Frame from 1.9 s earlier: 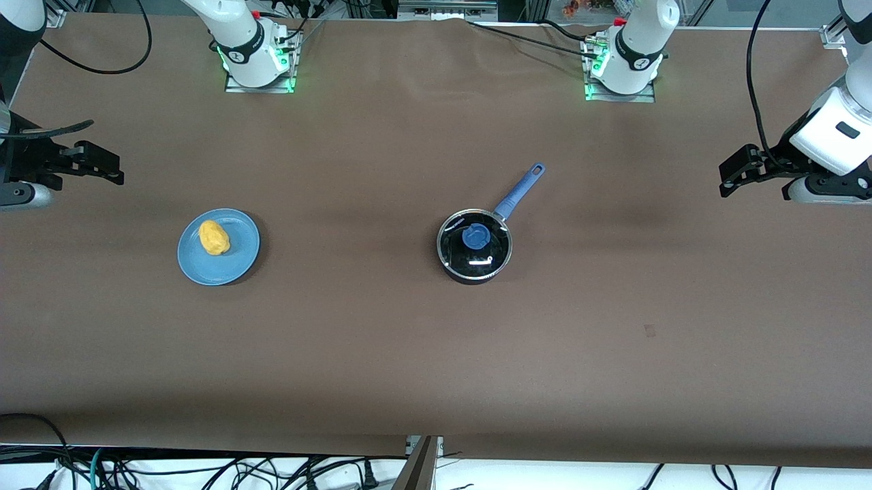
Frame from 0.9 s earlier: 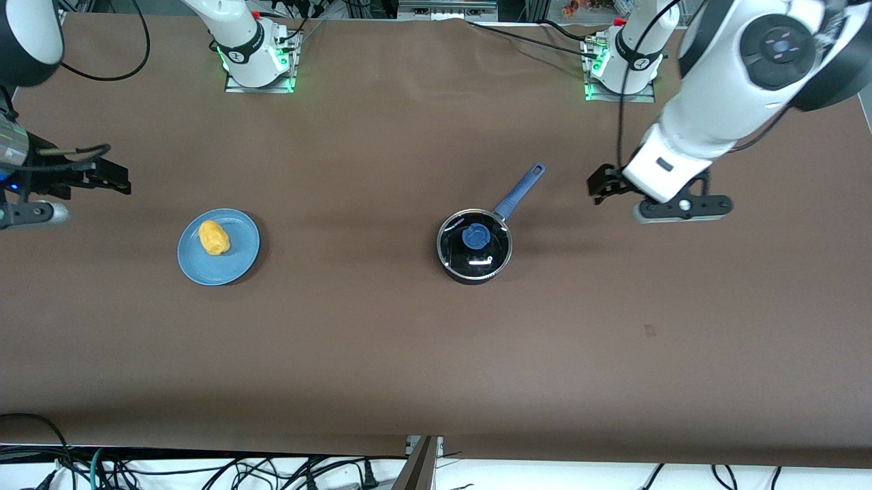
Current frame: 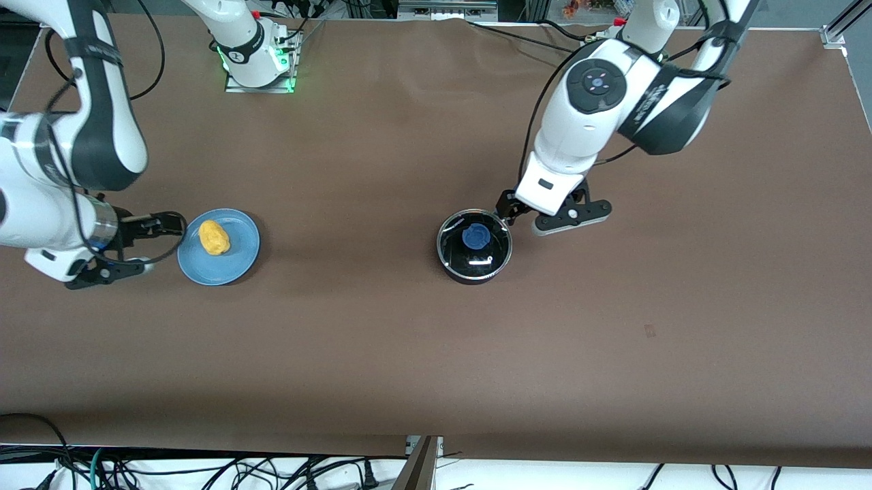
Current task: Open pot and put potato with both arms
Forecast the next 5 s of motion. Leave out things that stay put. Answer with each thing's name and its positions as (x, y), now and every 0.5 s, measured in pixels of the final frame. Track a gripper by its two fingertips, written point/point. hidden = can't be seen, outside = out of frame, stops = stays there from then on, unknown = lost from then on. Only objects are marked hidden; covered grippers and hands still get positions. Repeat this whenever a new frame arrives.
yellow potato: (214, 237) (214, 238) (214, 240) (214, 240) (214, 240) (214, 241) (215, 249) (216, 257) (241, 258) (295, 254) (364, 250)
glass lid with blue knob: (474, 244) (474, 244) (474, 244) (474, 244) (474, 244) (474, 244) (476, 243) (478, 242) (478, 245) (492, 258) (526, 277)
robot's left gripper: (508, 221)/(550, 211) (491, 234)/(529, 220) (474, 243)/(509, 226) (464, 247)/(497, 228) (462, 254)/(494, 235) (461, 254)/(493, 235) (460, 253)/(490, 235) (465, 252)/(487, 238) (468, 252)/(486, 240) (479, 266)/(498, 255) (517, 287)/(536, 275)
robot's right gripper: (134, 242)/(177, 232) (176, 256)/(213, 244) (192, 251)/(225, 236) (196, 249)/(228, 232) (197, 248)/(225, 233) (201, 249)/(221, 238) (183, 262)/(204, 251) (194, 271)/(219, 259) (222, 271)/(248, 261) (286, 257)/(311, 254) (356, 249)/(380, 252)

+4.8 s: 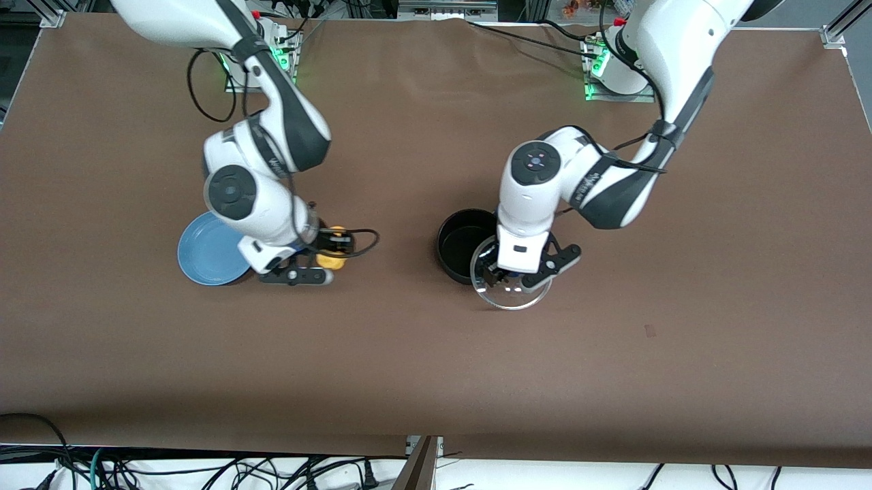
yellow potato: (330, 250) (410, 249) (448, 246) (470, 233) (475, 239) (481, 249) (478, 251) stops
glass lid with blue knob: (511, 272) (546, 283) (612, 280) (651, 284) (663, 281) stops
robot's left gripper: (501, 280)/(520, 268) (542, 293)/(561, 283) (603, 290)/(624, 283) (644, 293)/(664, 287) (658, 287)/(678, 284) (660, 284)/(678, 281) (655, 280)/(673, 278) (654, 284)/(688, 280) (670, 289)/(710, 285) (687, 284)/(731, 276) (716, 274)/(762, 261)
robot's right gripper: (319, 251)/(344, 252) (402, 246)/(425, 252) (440, 244)/(461, 253) (462, 229)/(482, 237) (453, 227)/(484, 240) (379, 238)/(420, 243) (228, 253)/(277, 244) (135, 229)/(191, 219) (67, 199)/(129, 193) (83, 177)/(141, 175) (82, 177)/(139, 175)

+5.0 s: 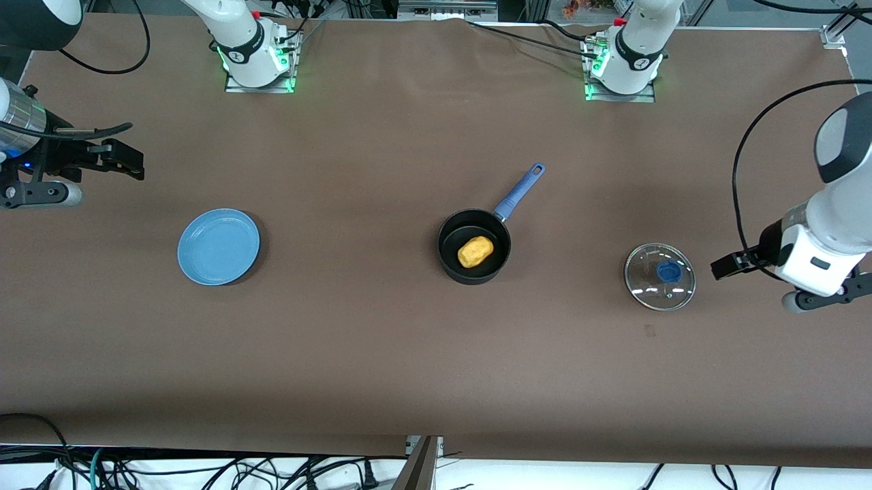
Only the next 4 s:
robot's left gripper: (716, 274)/(762, 261) (752, 249)/(801, 232) (783, 245)/(833, 230) (781, 245)/(832, 232) (740, 213)/(797, 199) (735, 227)/(790, 214) (715, 218)/(768, 208) (711, 215)/(762, 204) (708, 210)/(761, 204)

